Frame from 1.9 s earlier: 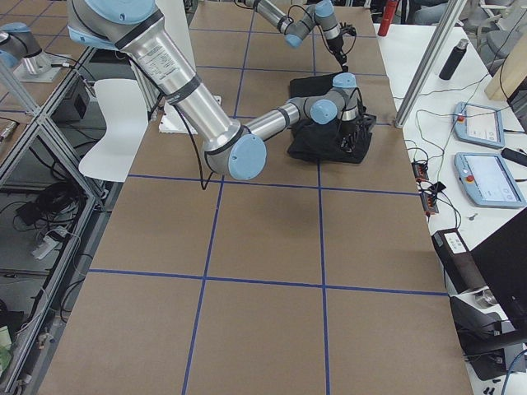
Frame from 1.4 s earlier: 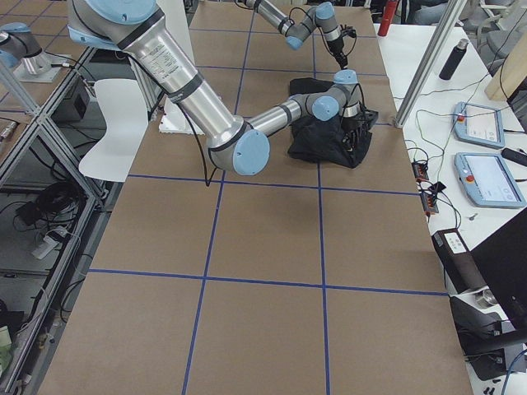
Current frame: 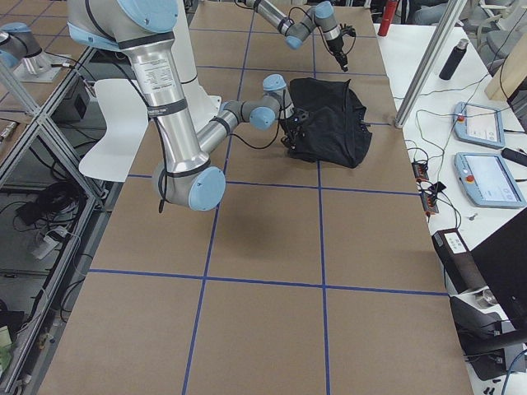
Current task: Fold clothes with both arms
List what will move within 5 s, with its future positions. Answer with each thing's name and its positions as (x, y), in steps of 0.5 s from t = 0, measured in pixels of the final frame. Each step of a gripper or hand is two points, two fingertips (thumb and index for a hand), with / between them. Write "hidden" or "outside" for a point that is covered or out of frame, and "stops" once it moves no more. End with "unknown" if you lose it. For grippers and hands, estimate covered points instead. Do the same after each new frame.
black shirt: (328, 123) (328, 123) (328, 123) (328, 123) (328, 123) (328, 123) (328, 123) (326, 124) (323, 126) (320, 129) (310, 132)
green-handled grabber stick: hidden hidden hidden hidden hidden hidden hidden (37, 306) (54, 280) (72, 254) (82, 239)
hand on the left: outside outside outside outside outside outside outside (21, 266)/(17, 272) (43, 238)/(38, 245) (66, 210)/(60, 218) (84, 187)/(77, 195)
robot's right gripper: (302, 142)/(296, 151) (296, 146)/(289, 155) (293, 149)/(288, 155) (290, 151)/(288, 153) (289, 151)/(289, 151) (285, 151)/(285, 151) (293, 150)/(290, 154) (299, 148)/(293, 156) (296, 153)/(296, 154) (290, 155)/(290, 155) (267, 147)/(267, 147)

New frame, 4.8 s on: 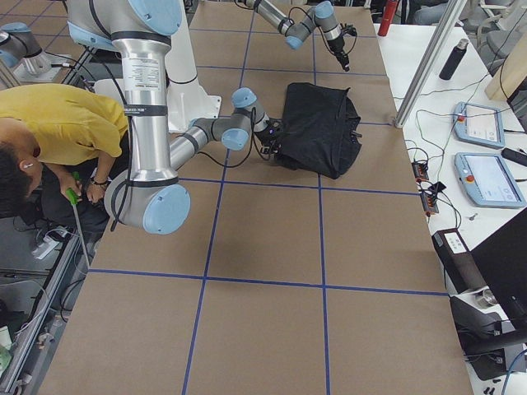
black shirt: (319, 130) (298, 134) (278, 137) (274, 137) (273, 137) (273, 137) (273, 137) (273, 137) (273, 137) (279, 130) (286, 123)
green-handled grabber stick: (82, 239) hidden hidden hidden hidden hidden hidden hidden (98, 230) (89, 227) (81, 225)
hand on the left: (79, 193)/(72, 202) (90, 178)/(84, 186) (100, 164)/(95, 171) (97, 165)/(92, 172) (97, 166)/(92, 173) (98, 167)/(92, 173) (98, 169)/(92, 176) (97, 174)/(92, 181) (97, 177)/(91, 185) (94, 166)/(88, 173) (91, 156)/(85, 163)
hand on the right: (89, 197)/(94, 203) (95, 179)/(99, 186) (101, 162)/(103, 170) (96, 163)/(98, 172) (94, 165)/(95, 173) (92, 166)/(93, 174) (91, 168)/(92, 177) (89, 172)/(91, 181) (88, 176)/(89, 185) (82, 183)/(83, 192) (77, 189)/(77, 199)
robot's left gripper: (344, 69)/(347, 71) (344, 69)/(346, 71) (339, 70)/(341, 71) (324, 72)/(327, 73) (299, 78)/(302, 79) (283, 86)/(286, 89) (277, 89)/(281, 92) (276, 90)/(280, 93) (277, 92)/(279, 94) (285, 88)/(285, 88) (311, 77)/(311, 77)
robot's right gripper: (279, 153)/(279, 153) (246, 141)/(246, 141) (214, 137)/(214, 137) (204, 137)/(200, 141) (223, 126)/(209, 140) (233, 125)/(218, 139) (237, 123)/(223, 137) stops

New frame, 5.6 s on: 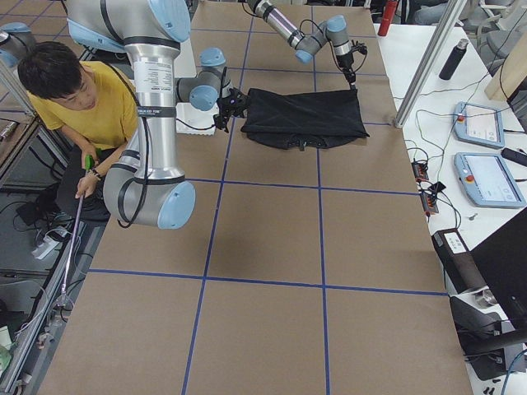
green-handled grabber stick: (75, 234) (75, 235) (74, 237) (74, 238) (73, 238) (72, 238) (75, 237) (87, 232) (88, 234) (89, 236) (84, 242)
hand on the right: (78, 189)/(77, 198) (79, 188)/(77, 197) (79, 187)/(77, 195) (79, 187)/(78, 194) (79, 187)/(78, 195) (78, 188)/(79, 196) (79, 188)/(81, 196) (81, 188)/(86, 196) (86, 190)/(91, 200) (91, 193)/(96, 203) (93, 194)/(97, 205)
robot's left gripper: (352, 88)/(352, 89) (350, 82)/(354, 86) (333, 68)/(336, 71) (330, 66)/(333, 69) stops
robot's right gripper: (242, 118)/(228, 132) (254, 109)/(241, 123) (253, 111)/(243, 124) (251, 115)/(243, 127) (246, 119)/(247, 128) (246, 125)/(248, 131) (248, 128)/(248, 128) (244, 130)/(244, 130) (239, 133)/(239, 133) (247, 127)/(244, 136) (254, 122)/(243, 135)

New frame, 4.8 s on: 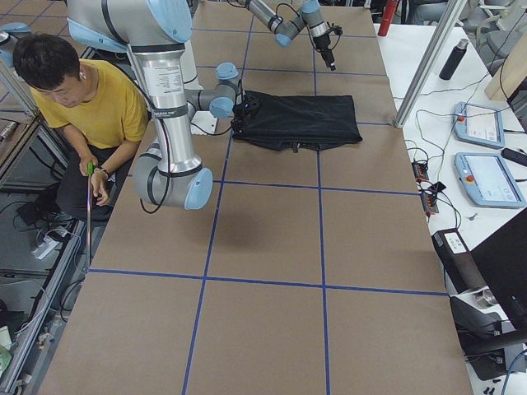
green-handled grabber stick: (89, 237) (78, 249) (69, 258) (85, 237) (102, 216) (108, 207) (109, 206) (109, 206) (108, 207) (107, 209) (101, 213)
hand on the left: (96, 165)/(86, 174) (88, 174)/(78, 181) (80, 183)/(71, 187) (85, 185)/(78, 191) (90, 188)/(85, 194) stops
hand on the right: (95, 194)/(99, 205) (90, 194)/(94, 204) (85, 194)/(89, 204) (83, 194)/(87, 203) (81, 194)/(85, 203) (80, 193)/(83, 202) (79, 193)/(82, 202) stops
robot's left gripper: (329, 67)/(333, 70) (329, 67)/(333, 70) (329, 67)/(333, 70) (328, 67)/(333, 70) (328, 67)/(332, 70) (322, 68)/(327, 70) (280, 75)/(287, 72) (257, 86)/(264, 85) (247, 92)/(253, 92) (245, 94)/(249, 94) (245, 95)/(246, 95)
robot's right gripper: (252, 120)/(243, 134) (254, 126)/(243, 138) (253, 129)/(242, 140) (251, 133)/(245, 140) (251, 134)/(250, 135) (252, 127)/(251, 128) (252, 126)/(251, 126) stops

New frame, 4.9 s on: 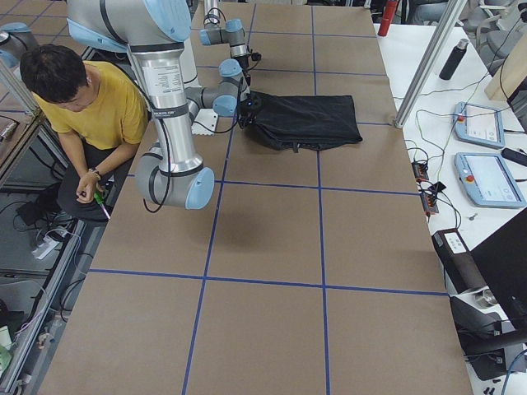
black shirt: (301, 121) (300, 118) (299, 116) (300, 115) (305, 115) (312, 116) (318, 117) stops
green-handled grabber stick: (105, 211) (74, 230) (42, 249) (25, 250) (21, 237) (19, 234) (18, 230) (17, 226) (17, 228) (18, 231) (19, 233)
hand on the left: (92, 191)/(86, 198) (82, 189)/(74, 194) (71, 187)/(62, 190) (65, 187)/(55, 188) stops
robot's left gripper: (246, 95)/(247, 95) (234, 88)/(235, 88) (232, 78)/(232, 78) (263, 65)/(263, 65) (291, 72)/(291, 72) (316, 77)/(317, 77) (333, 72)/(341, 73) (334, 69)/(343, 70) (336, 63)/(344, 63) (339, 55)/(347, 55) (338, 54)/(346, 55)
robot's right gripper: (254, 123)/(253, 124) (252, 120)/(251, 120) (246, 109)/(245, 110) (266, 100)/(265, 100) (298, 101)/(297, 101) (330, 110)/(330, 111) (360, 103)/(352, 111) (363, 94)/(352, 107) (338, 92)/(328, 105) (308, 104)/(306, 107) (313, 108)/(313, 108)

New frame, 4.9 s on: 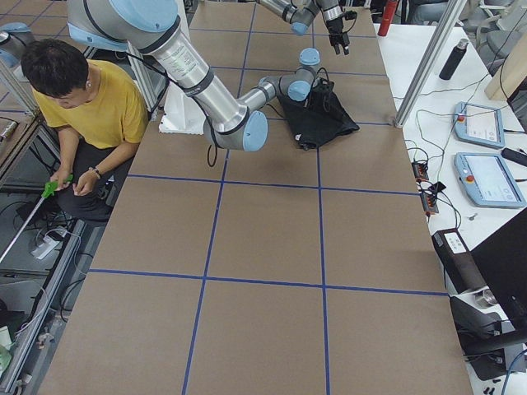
green-handled grabber stick: (19, 233) (18, 230) (17, 227) (18, 232) (22, 244) (22, 247) (21, 244) (18, 233) (15, 223) stops
robot's left gripper: (338, 54)/(346, 55) (335, 55)/(343, 55) (334, 55)/(342, 56) (334, 55)/(342, 55) (334, 53)/(342, 54) (337, 46)/(342, 47) (333, 25)/(334, 30) (323, 5)/(320, 11) outside outside outside
robot's right gripper: (311, 109)/(311, 109) (328, 104)/(328, 104) (335, 105)/(335, 105) (337, 105)/(337, 105) (354, 94)/(354, 94) (371, 101)/(371, 101) (360, 149)/(360, 149) (328, 189)/(328, 204) (314, 213)/(318, 237) (310, 210)/(314, 235) (310, 207)/(314, 232)

